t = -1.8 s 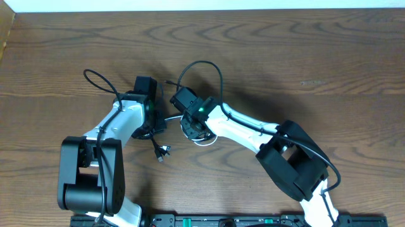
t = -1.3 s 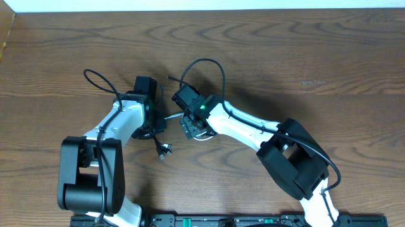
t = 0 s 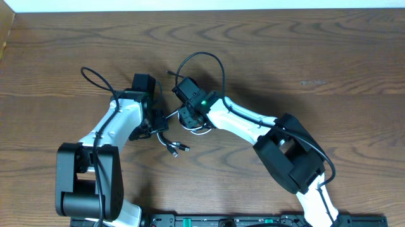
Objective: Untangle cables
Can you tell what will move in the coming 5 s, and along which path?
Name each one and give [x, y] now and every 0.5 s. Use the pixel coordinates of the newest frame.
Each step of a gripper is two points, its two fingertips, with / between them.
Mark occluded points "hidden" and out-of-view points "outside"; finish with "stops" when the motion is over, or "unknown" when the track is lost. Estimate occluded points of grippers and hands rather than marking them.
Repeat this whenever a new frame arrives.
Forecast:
white USB cable: [184, 126] [182, 124] [181, 117] [185, 119] [196, 128] [198, 128] [198, 128] [198, 128] [184, 132] [174, 135] [173, 136]
black USB cable: [181, 115] [180, 113] [181, 107] [185, 108] [194, 115] [196, 116] [196, 116] [196, 116] [184, 121] [174, 124] [173, 125]
robot's left gripper: [140, 134]/[161, 128] [140, 134]/[161, 128] [140, 134]/[161, 128] [140, 134]/[161, 128] [143, 134]/[163, 128] [160, 132]/[179, 127] [191, 126]/[192, 125] [198, 129]/[199, 128] [179, 131]/[183, 130] [169, 131]/[173, 130] [167, 134]/[186, 128]
robot's right gripper: [188, 116]/[195, 112] [188, 111]/[193, 109] [182, 110]/[208, 102] [182, 111]/[208, 102] [188, 119]/[214, 109] [206, 113]/[231, 105] [222, 108]/[243, 101] [243, 102]/[268, 100] [226, 108]/[246, 103] [233, 106]/[254, 102] [249, 102]/[270, 100]

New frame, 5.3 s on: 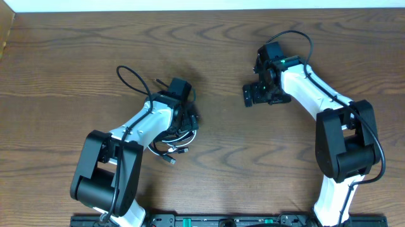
white USB cable: [173, 137] [175, 137] [176, 137] [176, 137] [176, 137] [178, 129] [185, 127] [192, 131] [196, 132] stops
black USB cable: [173, 126] [176, 127] [176, 127] [176, 127] [176, 126] [177, 121] [182, 119] [189, 123] [192, 123] stops
robot's left gripper: [164, 135]/[190, 127] [166, 134]/[194, 128] [162, 141]/[177, 137] [157, 141]/[172, 136] [157, 138]/[167, 134] [166, 129]/[167, 129] [171, 123]/[172, 122] [178, 127]/[179, 127] [185, 127]/[186, 126] [184, 126]/[186, 125] [182, 124]/[183, 124]
robot's right gripper: [246, 102]/[273, 100] [241, 103]/[266, 101] [228, 106]/[240, 104] [211, 114]/[222, 109] [211, 113]/[223, 109] [211, 113]/[223, 108] [207, 114]/[222, 108] [206, 113]/[217, 108] [217, 112]/[226, 109] [217, 107]/[232, 101] [208, 112]/[215, 109]

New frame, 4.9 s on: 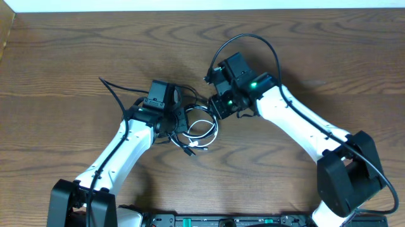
robot's left gripper: [182, 124]/[183, 124] [184, 124]/[185, 124] [178, 125]/[189, 122] [177, 130]/[188, 127] [178, 128]/[189, 125] [177, 128]/[188, 123] [177, 126]/[187, 122] [176, 126]/[187, 122] [175, 128]/[186, 123] [173, 134]/[185, 129] [173, 136]/[185, 128]
robot's right gripper: [209, 110]/[216, 106] [212, 117]/[217, 115] [212, 117]/[212, 117] [208, 117]/[208, 117] [208, 115]/[208, 115] [204, 117]/[204, 117] [203, 118]/[203, 118] stops

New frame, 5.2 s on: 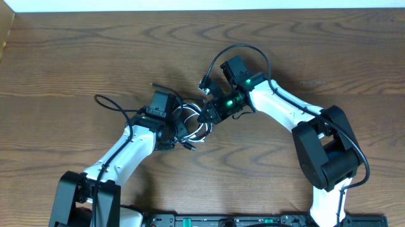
white USB cable: [192, 125] [186, 129] [177, 136] [168, 140] [169, 140] [179, 139] [186, 138] [187, 139] [186, 137] [184, 133] [189, 131]
black USB cable: [187, 120] [180, 123] [170, 129] [162, 131] [163, 131] [173, 129] [179, 128] [180, 128] [180, 128] [179, 127] [182, 128]
robot's left gripper: [174, 137]/[185, 129] [175, 134]/[176, 134] [163, 140]/[164, 140] [150, 145]/[152, 145] [155, 143]/[156, 142] [171, 138]/[172, 137] [172, 138]/[174, 138] [173, 138]/[174, 138] [174, 138]/[175, 138] [167, 145]/[168, 144] [164, 145]/[165, 145]
robot's right gripper: [199, 120]/[199, 120] [198, 122]/[198, 122] [213, 118]/[213, 118] [231, 110]/[231, 110] [223, 112]/[229, 110] [199, 124]/[208, 117] [195, 126]/[203, 120] [196, 123]/[204, 117] [195, 122]/[203, 116] [198, 116]/[206, 111] [226, 109]/[236, 104]

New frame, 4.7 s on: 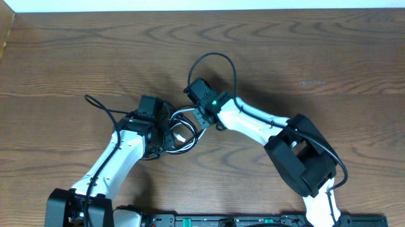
white USB cable: [183, 131] [194, 132] [200, 131] [204, 130] [202, 140] [204, 145] [210, 140] [215, 136] [216, 135] [212, 131] [211, 131]
black USB cable: [178, 127] [186, 129] [192, 129] [197, 127] [196, 126] [195, 121] [197, 113] [202, 111] [204, 111] [198, 111] [196, 111]
robot's left gripper: [163, 146]/[165, 145] [164, 146]/[165, 145] [162, 146]/[163, 146] [162, 146]/[163, 146] [162, 146]/[163, 146] [170, 141]/[171, 141] [186, 129]/[187, 129] [198, 122]/[199, 122] [199, 122]/[200, 122] [187, 126]/[188, 125] [161, 137]/[169, 133]
robot's right gripper: [206, 115]/[214, 110] [239, 106]/[250, 100] [273, 98]/[286, 96] [268, 98]/[295, 94] [300, 97]/[329, 97] [283, 92]/[309, 97] [250, 101]/[258, 103] [221, 112]/[223, 110] [207, 120]/[209, 116] [212, 116]/[212, 116] [213, 115]/[213, 115]

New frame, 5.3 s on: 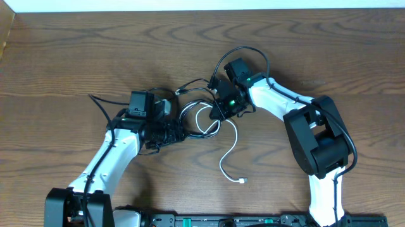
white USB cable: [211, 131] [207, 137] [204, 137] [202, 137] [200, 139] [195, 141] [190, 139] [190, 137] [189, 135] [193, 131] [201, 126]
black USB cable: [196, 111] [192, 116] [188, 118] [187, 117] [184, 116] [184, 114] [190, 110] [194, 111] [199, 111] [206, 110] [218, 108]
robot's left gripper: [172, 138]/[188, 134] [181, 131]/[196, 129] [183, 123]/[197, 119] [184, 113]/[193, 103] [186, 113]/[191, 103] [189, 107]/[189, 106] [195, 111]/[195, 111] [202, 112]/[202, 112] [202, 113]/[202, 114] [200, 119]/[200, 119] [199, 118]/[200, 119]
robot's right gripper: [211, 116]/[211, 116] [202, 123]/[202, 123] [198, 123]/[198, 123] [195, 125]/[195, 125] [190, 129]/[190, 129] [188, 134]/[189, 131] [206, 119]/[210, 111] [195, 124]/[206, 115] [178, 126]/[192, 120] [181, 125]/[198, 121] [203, 115]/[226, 111]

